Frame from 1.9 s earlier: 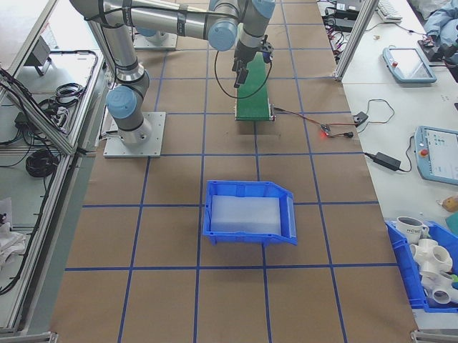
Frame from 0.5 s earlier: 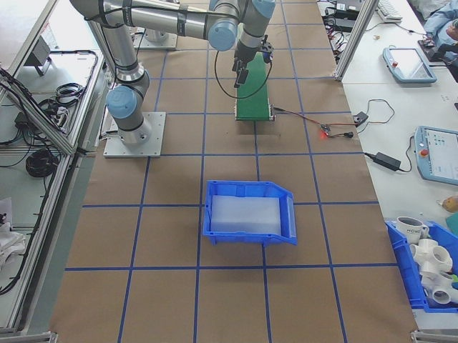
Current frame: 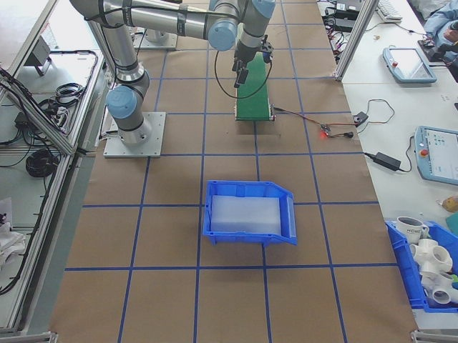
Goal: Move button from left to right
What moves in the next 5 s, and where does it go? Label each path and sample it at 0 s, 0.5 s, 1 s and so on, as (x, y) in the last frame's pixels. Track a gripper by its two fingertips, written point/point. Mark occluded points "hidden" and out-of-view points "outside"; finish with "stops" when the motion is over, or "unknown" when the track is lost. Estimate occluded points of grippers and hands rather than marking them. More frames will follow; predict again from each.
robot's left gripper: outside outside outside outside outside outside outside outside (258, 0)/(258, 0) (257, 16)/(257, 16) (256, 19)/(256, 20)

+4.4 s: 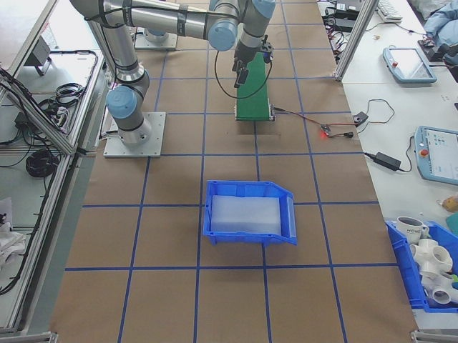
robot's left gripper: (257, 13)/(257, 13) (257, 19)/(257, 19) (255, 14)/(257, 21) (254, 12)/(256, 19) outside/(249, 7) outside/(246, 1) stops
robot's right gripper: (235, 72)/(237, 87) (235, 72)/(237, 87) (235, 72)/(237, 87) (235, 72)/(237, 87) (235, 72)/(237, 87) (238, 73)/(239, 88) (249, 81)/(250, 96) (253, 81)/(250, 96) (254, 74)/(248, 89) (258, 68)/(251, 82) (260, 73)/(254, 86)

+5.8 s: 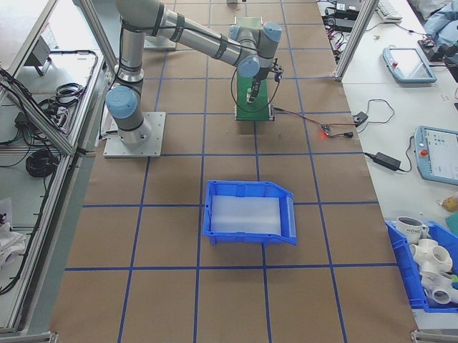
small push button: (250, 96) (256, 120) (262, 144) (263, 167) (265, 190) (266, 210) stops
robot's right gripper: (253, 98)/(253, 98) (261, 108)/(261, 108) (263, 147)/(263, 147) (257, 193)/(257, 193) (249, 202)/(261, 221) (246, 202)/(257, 222) (236, 180)/(246, 201) (236, 133)/(243, 153) (243, 89)/(247, 105) (243, 72)/(245, 86) (243, 67)/(243, 81)

